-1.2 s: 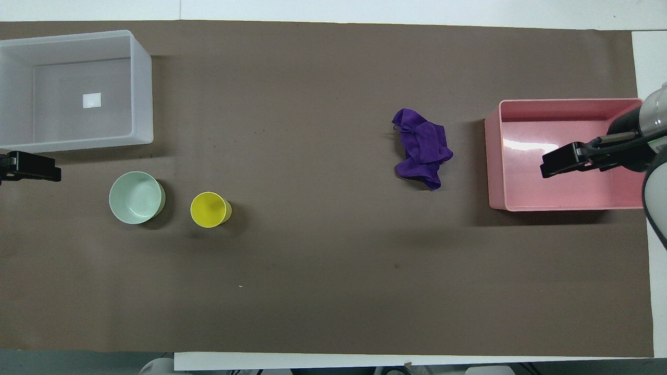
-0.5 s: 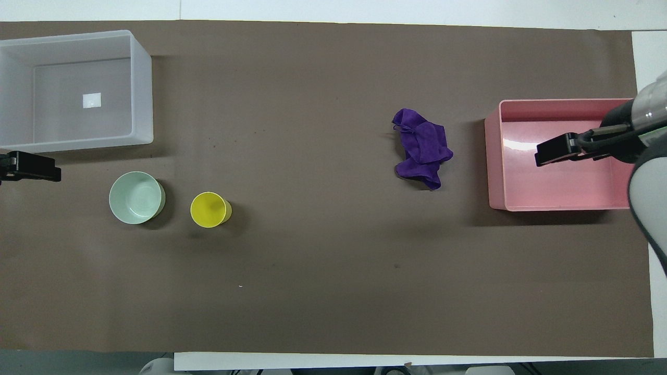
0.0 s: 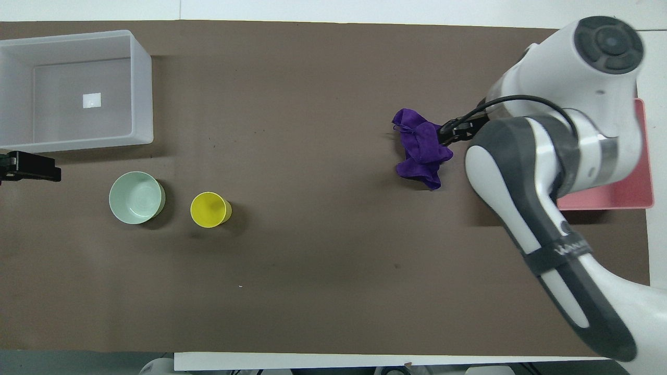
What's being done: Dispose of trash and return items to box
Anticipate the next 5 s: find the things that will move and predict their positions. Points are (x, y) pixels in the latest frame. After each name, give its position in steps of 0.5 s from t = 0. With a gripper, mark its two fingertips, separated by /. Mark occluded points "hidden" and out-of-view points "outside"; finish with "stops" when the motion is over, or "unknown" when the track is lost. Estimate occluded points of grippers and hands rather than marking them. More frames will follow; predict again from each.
purple cloth: (422, 148) (422, 148) (422, 147) (437, 133) (490, 130) (556, 149) (548, 160) (542, 162) stops
pale green bowl: (137, 198) (137, 198) (137, 198) (136, 199) (132, 208) (119, 175) (87, 120) (91, 82) (104, 88) stops
robot's left gripper: (53, 174)/outside (56, 175)/outside (90, 190)/(46, 198) (126, 218)/(90, 225) (117, 208)/(111, 209) (89, 182)/(87, 183) (44, 119)/(42, 120) (71, 89)/(70, 89) (84, 88)/(70, 95) (80, 101)/(36, 117) (184, 197)/(143, 205)
robot's right gripper: (487, 134)/(445, 141) (445, 144)/(409, 151) (431, 151)/(418, 154) (442, 138)/(437, 139) (508, 127)/(501, 127) (570, 154)/(564, 154) (560, 165)/(555, 165) (576, 163)/(547, 164) (596, 157)/(552, 161) (619, 170)/(568, 176) (625, 180)/(573, 187)

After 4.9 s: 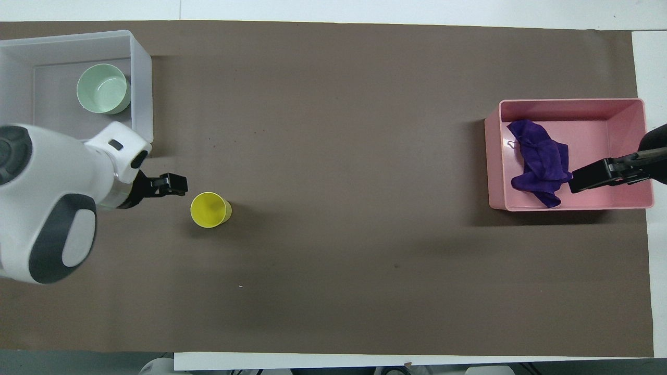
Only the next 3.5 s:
yellow cup: (211, 209) (210, 209) (209, 202) (172, 157) (103, 98) (95, 90) stops
robot's left gripper: (179, 189)/(137, 197) (208, 216)/(173, 223) (196, 209)/(193, 210) (163, 167)/(162, 168) (79, 103)/(78, 103) (75, 96)/(74, 96) (85, 98)/(66, 106) (55, 108)/(4, 119)

